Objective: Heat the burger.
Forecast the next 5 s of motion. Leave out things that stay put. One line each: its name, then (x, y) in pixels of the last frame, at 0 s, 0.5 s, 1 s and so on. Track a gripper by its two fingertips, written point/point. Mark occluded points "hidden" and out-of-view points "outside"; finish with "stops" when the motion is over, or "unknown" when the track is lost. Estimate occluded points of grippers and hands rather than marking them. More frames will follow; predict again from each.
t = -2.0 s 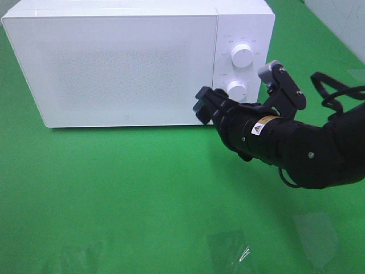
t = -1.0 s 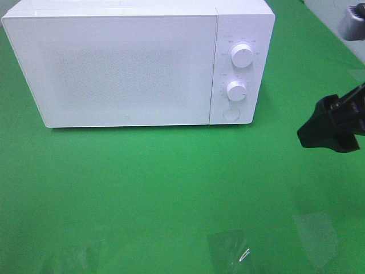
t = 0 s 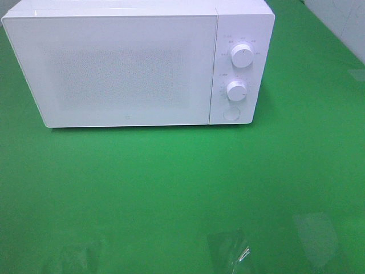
black robot gripper: outside outside outside outside outside outside outside (259, 91)/(263, 84) (264, 111)/(266, 105) (262, 126)/(263, 120) (250, 124)/(251, 119)

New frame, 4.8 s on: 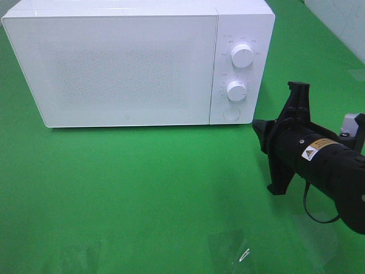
white microwave door: (116, 71) (116, 71) (116, 71) (116, 71) (116, 71) (116, 71) (116, 71) (116, 71) (115, 75) (103, 99) (74, 124)
black robot gripper: (254, 127)/(255, 121) (244, 121)/(246, 116) (240, 116)/(241, 110) (233, 116)/(234, 111) (232, 115)/(233, 110) (231, 115)/(232, 109) (230, 114)/(231, 109) stops

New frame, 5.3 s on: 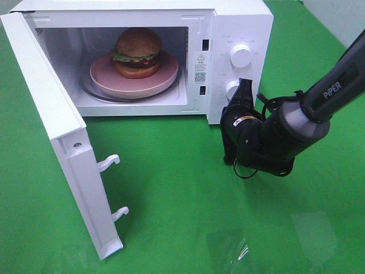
black robot gripper: (228, 114)/(229, 108) (227, 114)/(228, 108) (228, 114)/(229, 108) (218, 140)/(216, 135) (220, 152)/(222, 145) (232, 168)/(232, 160) (261, 163)/(252, 152) (273, 149)/(258, 149) (268, 149)/(250, 150) (214, 127)/(203, 122) (182, 115)/(172, 109)

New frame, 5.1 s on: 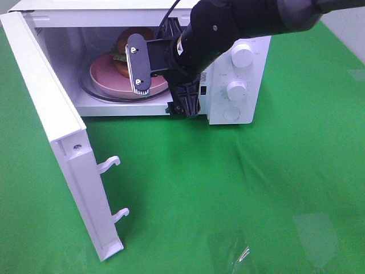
pink plate: (134, 74) (134, 74) (134, 74) (134, 74) (134, 74) (135, 75) (137, 77) (132, 90) (134, 94) (137, 97) (147, 115)
burger: (137, 53) (137, 53) (137, 53) (137, 53) (137, 53) (140, 54) (145, 56) (139, 64) (139, 67) (142, 68) (151, 84)
black robot gripper: (177, 113)/(167, 107) (165, 116)/(156, 109) (153, 118)/(145, 111) (158, 115)/(151, 105) (159, 109)/(155, 98) (158, 104)/(156, 94) (157, 101)/(155, 94) (157, 106)/(155, 100) (163, 108)/(161, 103) (170, 112)/(167, 107) (184, 130)/(182, 124)

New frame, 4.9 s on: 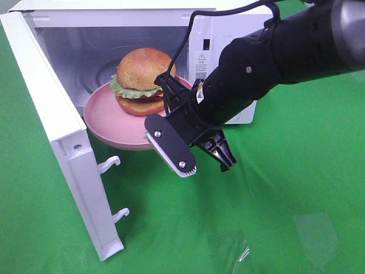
pink plate: (140, 112) (172, 123) (203, 134) (274, 150) (348, 142) (362, 140) hidden hidden hidden (364, 179) (364, 179)
burger: (144, 82) (177, 89) (209, 97) (283, 111) (364, 107) hidden hidden hidden hidden hidden hidden
black robot gripper: (177, 127)/(174, 122) (215, 141)/(212, 134) (254, 154)/(250, 147) (334, 175)/(331, 167) outside outside outside outside outside (364, 195)/(364, 183) (358, 196)/(362, 180)

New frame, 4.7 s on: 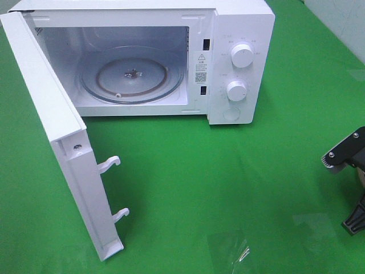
black robot gripper: (364, 195)/(364, 183) (355, 197)/(362, 179) (345, 179)/(351, 158) (355, 147)/(351, 135) outside outside outside outside outside outside outside

